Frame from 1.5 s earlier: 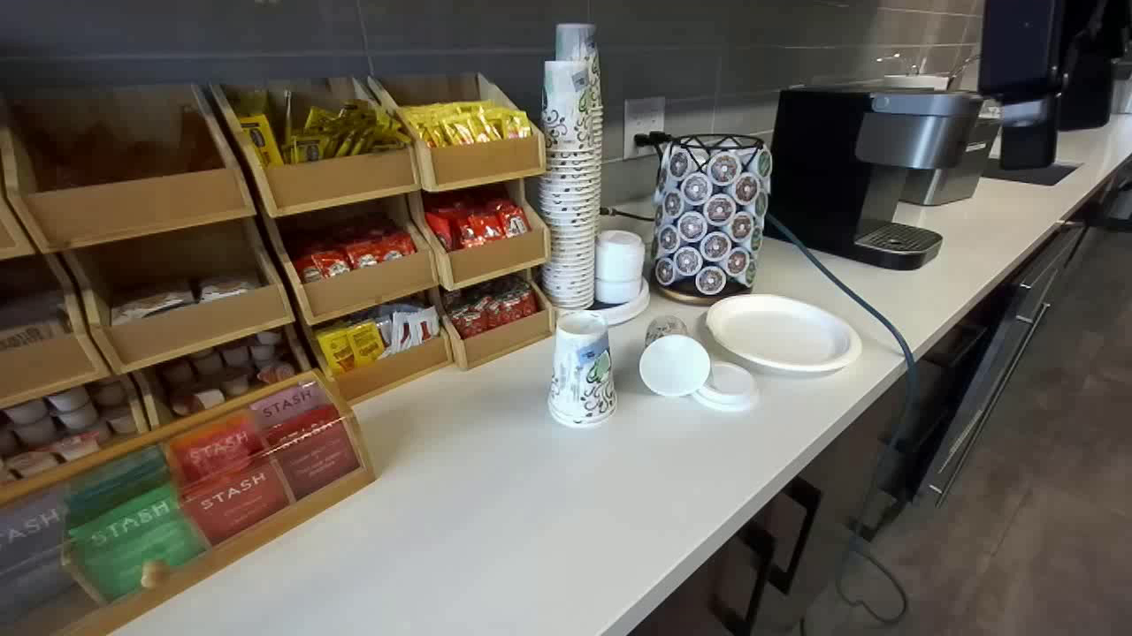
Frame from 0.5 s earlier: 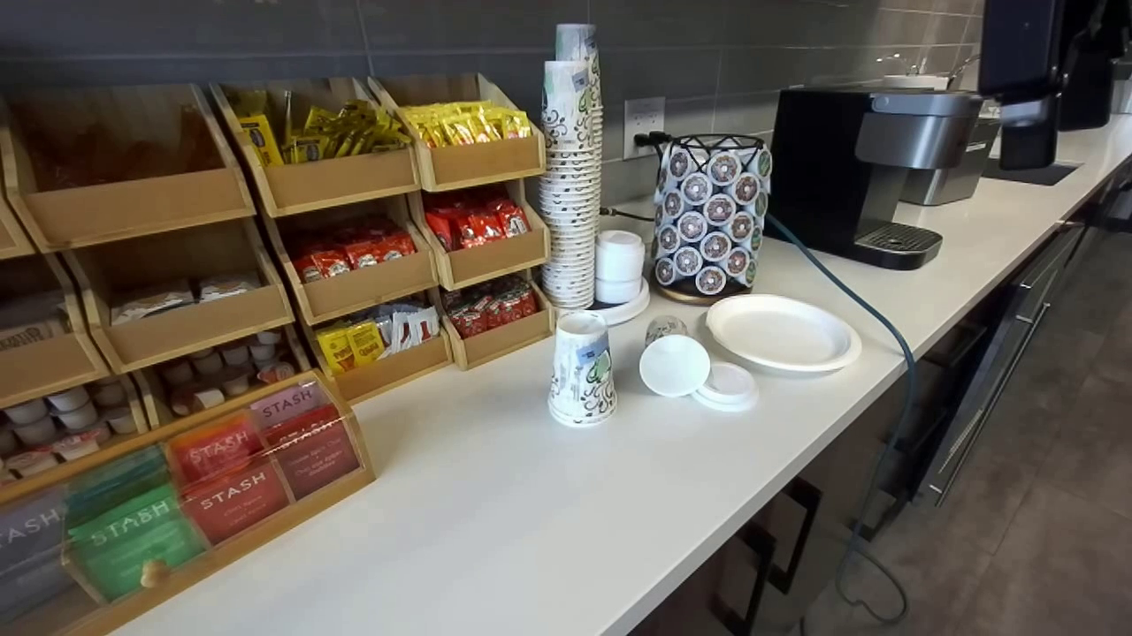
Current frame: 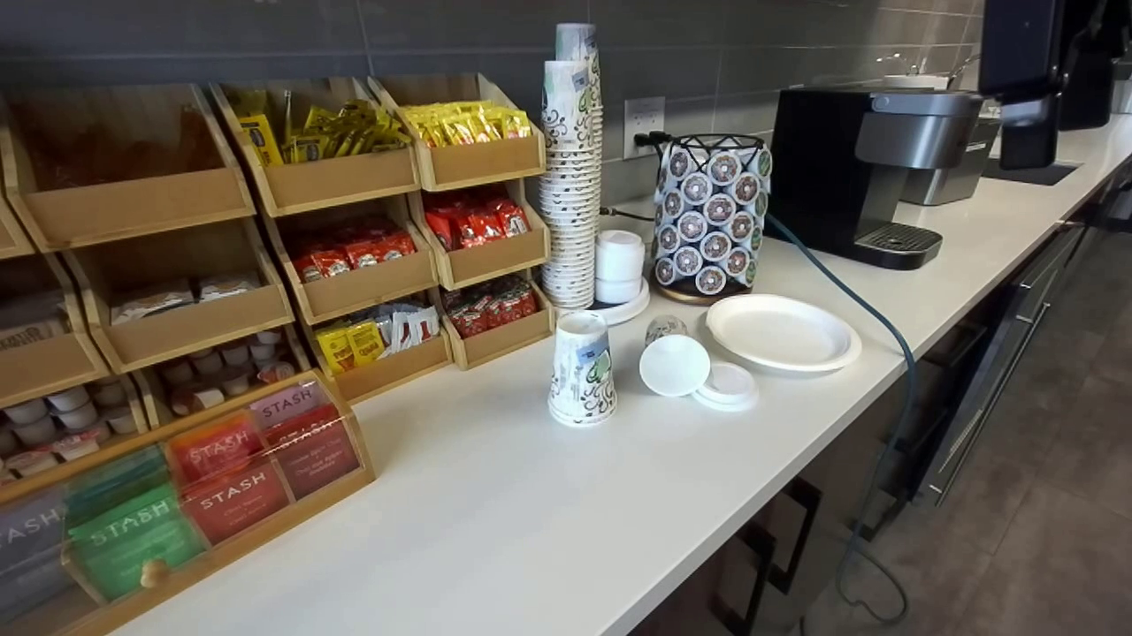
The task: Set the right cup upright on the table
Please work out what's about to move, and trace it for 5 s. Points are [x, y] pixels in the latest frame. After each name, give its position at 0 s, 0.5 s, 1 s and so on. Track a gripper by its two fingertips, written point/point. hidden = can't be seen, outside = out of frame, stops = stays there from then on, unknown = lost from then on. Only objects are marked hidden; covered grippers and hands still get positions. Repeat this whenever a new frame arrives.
patterned paper cup: [672, 355] [672, 355] [672, 355] [672, 355] [672, 355] [672, 355] [672, 355] [672, 355] [674, 354] [673, 346] [677, 332]
gripper: [1079, 128]/[1026, 165] [1004, 126]/[950, 173] [830, 187]/[795, 243] [780, 249]/[748, 308] [759, 284]/[726, 341] [750, 288]/[718, 344] [714, 311]/[683, 364] [707, 310]/[682, 359] [698, 310]/[682, 342] [689, 320]/[679, 339] [690, 312]/[688, 316]

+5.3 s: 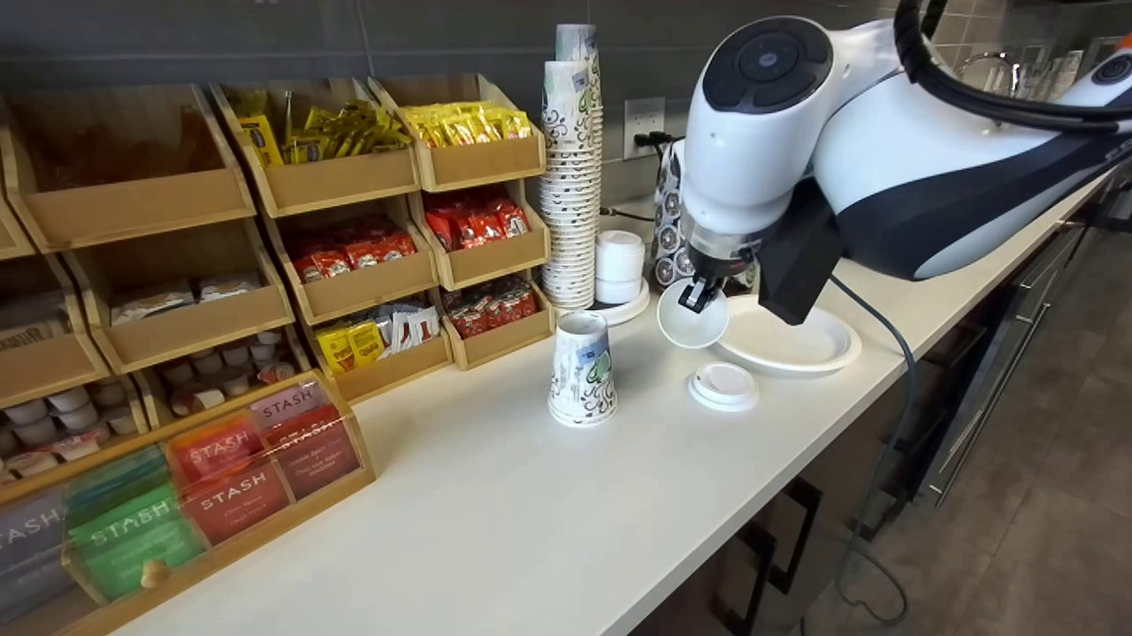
patterned paper cup: [690, 313] [705, 280] [710, 301] [714, 327] [726, 335] [739, 341] [705, 350] [686, 338] [664, 336] [651, 341] [649, 346]
gripper: [708, 290]/[706, 294] [727, 258]/[724, 261] [725, 285]/[723, 288] [743, 304]/[741, 306] [744, 307]/[742, 308] [771, 310]/[770, 311] [737, 327]/[734, 327] [719, 320]/[716, 320] [697, 317]/[694, 317] [687, 325]/[676, 324] [698, 302]/[663, 299]

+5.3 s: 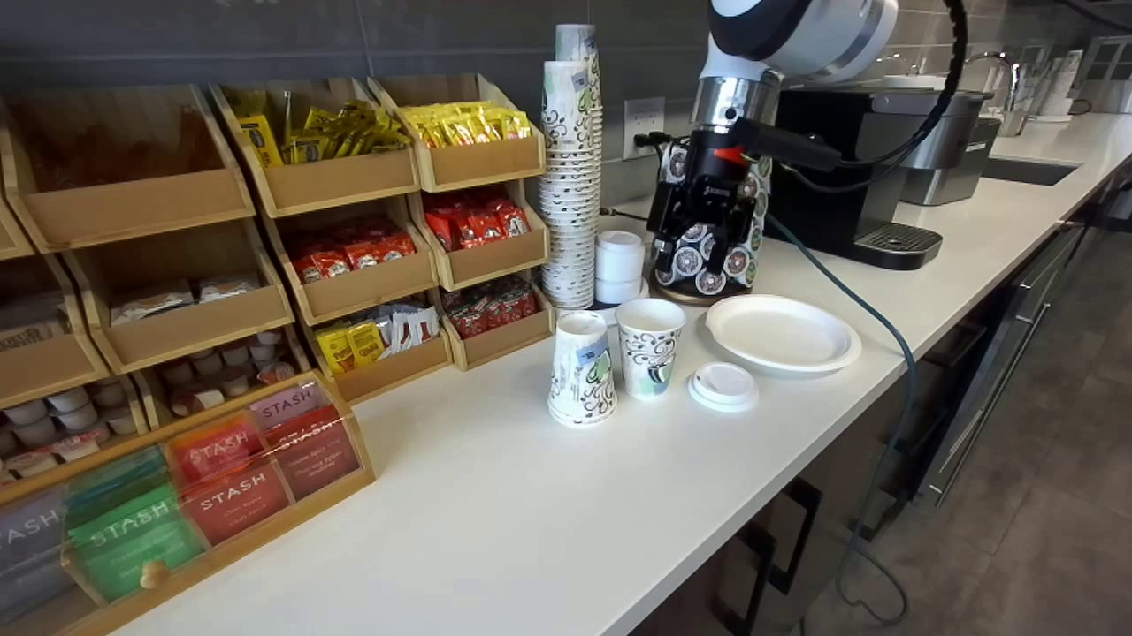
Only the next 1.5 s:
gripper: [712, 275]/[667, 274] [729, 248]/[685, 251] [834, 191]/[796, 190] [923, 160]/[894, 149]

